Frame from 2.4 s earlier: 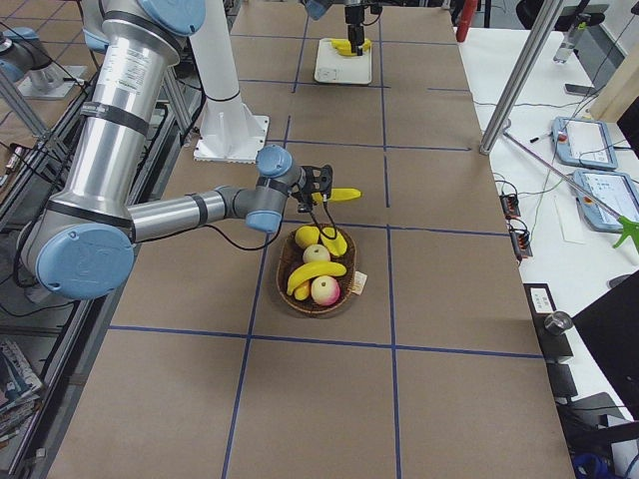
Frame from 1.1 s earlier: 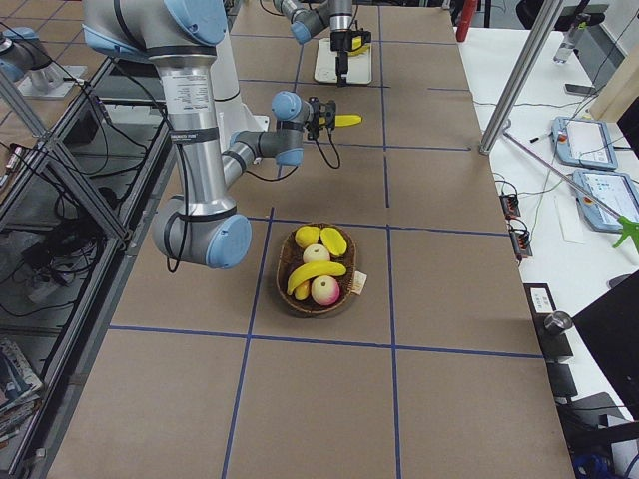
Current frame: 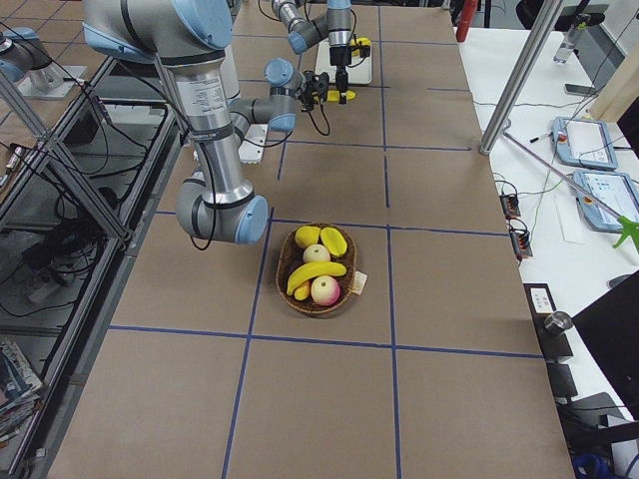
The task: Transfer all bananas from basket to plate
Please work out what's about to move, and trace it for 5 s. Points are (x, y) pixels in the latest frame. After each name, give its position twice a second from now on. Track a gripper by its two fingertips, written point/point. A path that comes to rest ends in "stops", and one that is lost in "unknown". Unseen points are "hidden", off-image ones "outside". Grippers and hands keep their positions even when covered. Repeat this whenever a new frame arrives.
yellow banana: (335, 96) (336, 93) (340, 88) (350, 76) (348, 57) (348, 49) (348, 50) (350, 53) stops
robot's left gripper: (342, 105)/(344, 105) (342, 105)/(343, 106) (353, 97)/(355, 98) (365, 77)/(369, 79) (364, 55)/(368, 57) (359, 44)/(364, 47) (361, 48)/(365, 50) (362, 45)/(371, 50) (362, 36)/(374, 41) (355, 44)/(365, 50) (352, 52)/(361, 58)
robot's right gripper: (317, 94)/(316, 104) (319, 91)/(318, 108) (315, 87)/(312, 110) (316, 101)/(311, 123) (325, 114)/(318, 134) (326, 123)/(320, 141) (328, 129)/(324, 146) (328, 132)/(324, 150) (322, 150)/(321, 168) (311, 183)/(316, 201) (311, 217)/(323, 233)

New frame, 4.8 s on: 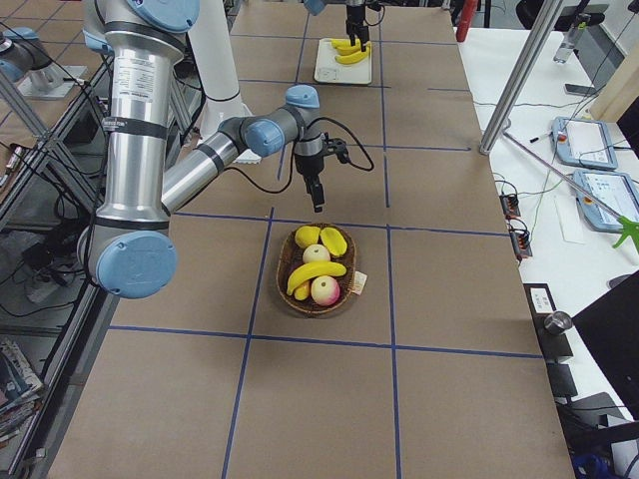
yellow banana: (315, 272) (315, 272) (315, 272) (316, 271) (320, 265) (329, 235) (340, 200) (345, 167) (341, 138) (331, 112) (327, 100)
robot's left gripper: (353, 50)/(362, 56) (351, 53)/(361, 58) (351, 53)/(360, 58) (351, 53)/(360, 58) (351, 52)/(360, 58) (351, 53)/(360, 59) (354, 57)/(362, 62) (353, 64)/(359, 67) (347, 71)/(354, 72) (341, 79)/(349, 80) (336, 89)/(345, 91)
robot's right gripper: (311, 202)/(320, 219) (310, 232)/(324, 249) (304, 256)/(318, 275) (302, 271)/(314, 285) (305, 273)/(312, 281) (306, 248)/(312, 257) (322, 209)/(327, 219) (326, 166)/(329, 177) (320, 135)/(322, 145) (311, 112)/(313, 122) (308, 101)/(310, 111)

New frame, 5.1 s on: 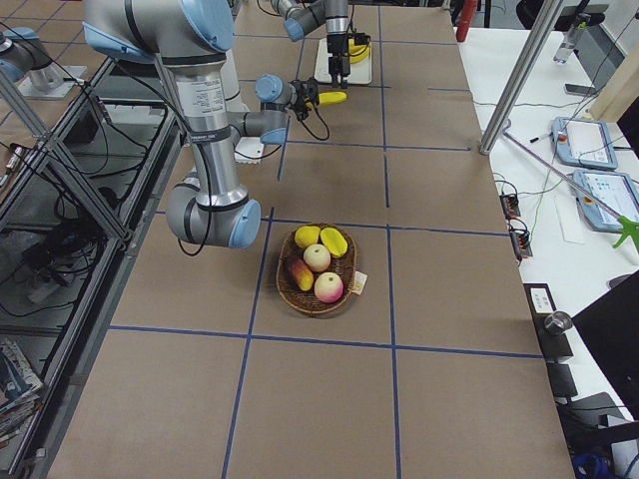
yellow banana: (326, 99) (326, 97) (326, 97) (327, 97) (334, 93) (341, 89) (346, 84) (347, 74) (349, 61) stops
robot's left gripper: (336, 90)/(344, 91) (330, 99)/(338, 101) (331, 104)/(335, 105) (331, 104)/(334, 105) (333, 103)/(337, 104) (349, 94)/(353, 96) (358, 83)/(362, 86) (362, 64)/(367, 68) (363, 55)/(369, 58) (364, 58)/(370, 61) (357, 44)/(369, 51)
robot's right gripper: (308, 100)/(310, 110) (308, 99)/(309, 109) (308, 99)/(309, 109) (309, 94)/(310, 109) (308, 94)/(310, 118) (311, 109)/(312, 132) (315, 114)/(314, 136) (326, 134)/(326, 154) (327, 152)/(329, 172) stops

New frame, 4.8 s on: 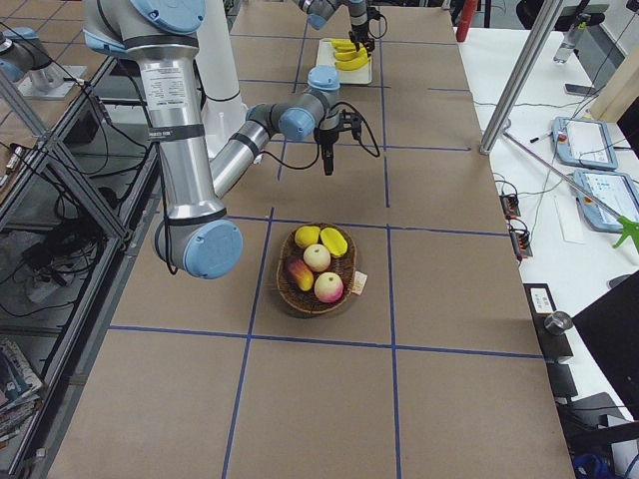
robot's left gripper: (359, 53)/(369, 58) (358, 34)/(369, 41) (358, 18)/(362, 26) (356, 3)/(354, 13) outside/(346, 6) outside/(344, 2) outside outside outside outside outside
robot's right gripper: (326, 154)/(328, 175) (331, 163)/(335, 183) (335, 196)/(344, 218) (330, 243)/(344, 269) (315, 286)/(330, 316) (307, 297)/(317, 329) stops

